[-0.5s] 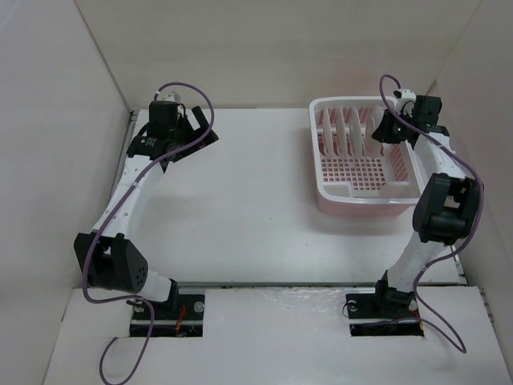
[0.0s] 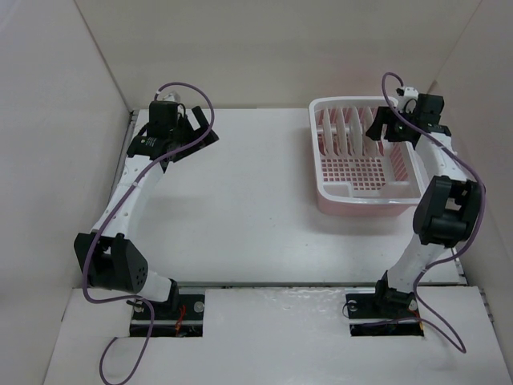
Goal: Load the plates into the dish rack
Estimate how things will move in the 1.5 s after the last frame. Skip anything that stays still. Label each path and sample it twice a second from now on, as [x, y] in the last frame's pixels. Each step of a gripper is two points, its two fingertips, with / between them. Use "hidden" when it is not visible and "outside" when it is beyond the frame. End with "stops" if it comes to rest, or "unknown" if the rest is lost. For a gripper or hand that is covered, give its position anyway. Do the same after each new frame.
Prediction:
robot's left gripper: [192, 150]/[217, 137] [190, 144]/[216, 131] [164, 123]/[190, 104] [160, 157]/[185, 137]
robot's right gripper: [367, 133]/[386, 133] [382, 103]/[409, 105] [391, 126]/[425, 131] [433, 164]/[472, 175]

